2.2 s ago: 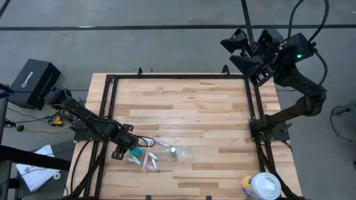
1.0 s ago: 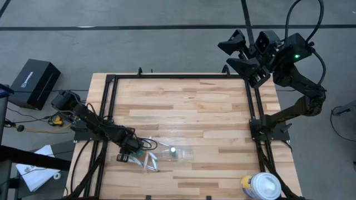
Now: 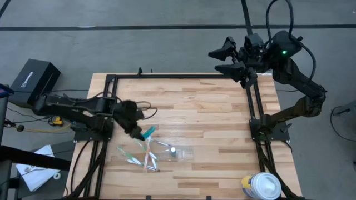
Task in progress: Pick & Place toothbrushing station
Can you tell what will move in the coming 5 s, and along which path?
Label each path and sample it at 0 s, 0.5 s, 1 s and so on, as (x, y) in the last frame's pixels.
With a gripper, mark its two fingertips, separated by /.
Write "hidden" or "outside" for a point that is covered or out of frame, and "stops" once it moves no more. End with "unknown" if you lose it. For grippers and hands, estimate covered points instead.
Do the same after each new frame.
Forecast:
teal toothpaste tube with white cap: (148, 133) (161, 114) (170, 114) (178, 116) (180, 112) (180, 112) (179, 112) (178, 113) (178, 113) (178, 111) (180, 112)
robot's left gripper: (144, 138)/(145, 139) (157, 123)/(157, 122) (167, 127)/(165, 125) (175, 126)/(174, 125) (176, 123)/(174, 121) (176, 123)/(173, 121) (175, 124)/(172, 122) (173, 125)/(171, 124) (173, 123)/(171, 122) (173, 121)/(171, 120) (174, 117)/(170, 116)
robot's right gripper: (214, 67)/(208, 56) (211, 97)/(205, 86) (202, 112)/(194, 102) (203, 110)/(193, 99) (199, 111)/(189, 101) (196, 109)/(186, 98) (189, 108)/(179, 99) (186, 109)/(176, 100) (186, 110)/(177, 103) (183, 108)/(179, 105) (184, 107)/(181, 105)

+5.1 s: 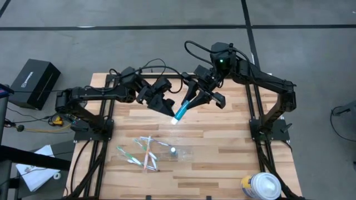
teal toothpaste tube with white cap: (181, 112) (177, 84) (172, 63) (170, 62) (168, 63) (167, 63) (164, 66) (161, 67) (163, 63) stops
robot's left gripper: (174, 116)/(170, 115) (164, 86)/(161, 87) (162, 69)/(160, 72) (161, 65)/(158, 72) (160, 64)/(157, 71) stops
robot's right gripper: (185, 106)/(182, 104) (182, 80)/(180, 78) (178, 60)/(177, 57) (174, 62)/(174, 60) (173, 59)/(173, 57) (173, 61)/(173, 59) (171, 64)/(170, 62) stops

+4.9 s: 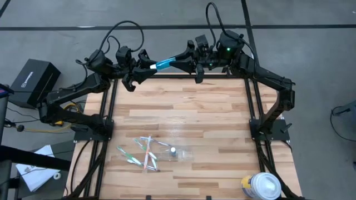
teal toothpaste tube with white cap: (164, 63) (164, 62) (164, 77) (164, 93) (167, 111) (171, 128) (173, 142) (173, 149) (174, 152) stops
robot's left gripper: (160, 62)/(157, 68) (159, 63)/(158, 66) (161, 68)/(159, 71) (158, 97)/(157, 99) (158, 128)/(158, 131) (167, 128)/(167, 132) (170, 139)/(171, 143) (169, 144)/(169, 148) (169, 150)/(170, 154) stops
robot's right gripper: (169, 64)/(169, 62) (169, 64)/(169, 62) (182, 57)/(179, 48) (214, 35)/(213, 24) (216, 39)/(215, 31) (214, 48)/(212, 40) (215, 58)/(212, 48) (215, 58)/(212, 49) (215, 59)/(212, 50) (216, 60)/(213, 50) (216, 65)/(212, 55)

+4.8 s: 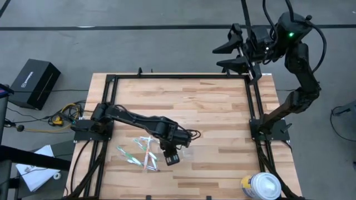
robot's left gripper: (169, 151)/(170, 154) (171, 150)/(172, 153) (171, 151)/(172, 155) (171, 151)/(172, 155) (172, 151)/(173, 154) (170, 152)/(171, 155) (170, 150)/(172, 156) (174, 146)/(177, 153) (181, 112)/(185, 120) (137, 72)/(144, 78) (129, 98)/(136, 101)
robot's right gripper: (216, 63)/(213, 53) (215, 67)/(212, 57) (215, 70)/(212, 60) (215, 70)/(212, 60) (215, 69)/(212, 60) (216, 74)/(212, 64) (217, 74)/(213, 64) (217, 73)/(213, 63) (214, 74)/(211, 64) (211, 77)/(208, 67) (203, 65)/(202, 56)

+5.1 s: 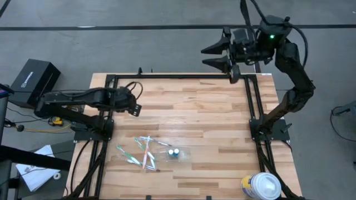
wrapped green and white toothbrush: (145, 149) (145, 149) (145, 149) (145, 149) (144, 149) (143, 144) (146, 132) (148, 115) (153, 111) (156, 132) (160, 143)
wrapped purple and white toothbrush: (155, 142) (155, 142) (155, 142) (157, 142) (158, 141) (160, 139) (166, 132) (171, 127) stops
wrapped orange and white toothbrush: (146, 153) (146, 153) (146, 153) (146, 153) (145, 153) (145, 148) (153, 139) (160, 137) stops
wrapped green and white toothbrush: (128, 155) (128, 155) (128, 155) (128, 155) (127, 155) (123, 153) stops
wrapped purple and white toothbrush: (144, 165) (144, 165) (144, 165) (144, 165) (142, 165) (135, 166) stops
robot's left gripper: (128, 104)/(135, 106) (125, 122)/(132, 123) (129, 131)/(136, 132) (132, 139)/(139, 140) (135, 142)/(140, 142) (140, 137)/(140, 137) (142, 120)/(142, 120) (145, 103)/(145, 103) (151, 102)/(151, 102) (160, 128)/(160, 128) (161, 136)/(161, 136)
robot's right gripper: (202, 61)/(201, 53) (193, 54)/(193, 46) (194, 60)/(193, 53) (195, 65)/(193, 57) (195, 66)/(194, 59) (195, 67)/(194, 59) (195, 65)/(193, 58) (196, 55)/(194, 48) (196, 45)/(195, 38) stops

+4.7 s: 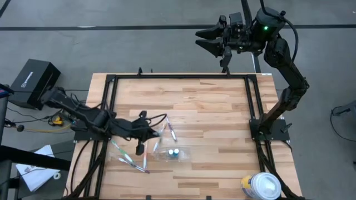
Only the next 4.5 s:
wrapped green and white toothbrush: (158, 141) (162, 144) (165, 147) stops
robot's left gripper: (161, 135)/(161, 135) (164, 139)/(164, 139) (168, 145)/(168, 145) (167, 145)/(168, 150) (160, 131)/(162, 139) (146, 115)/(151, 119) (150, 116)/(156, 119) (158, 122)/(163, 125) (160, 124)/(165, 127) (163, 126)/(168, 128)
robot's right gripper: (196, 41)/(196, 34) (195, 45)/(195, 39) (195, 49)/(195, 42) (196, 50)/(195, 43) (196, 51)/(195, 44) (198, 49)/(197, 41) stops

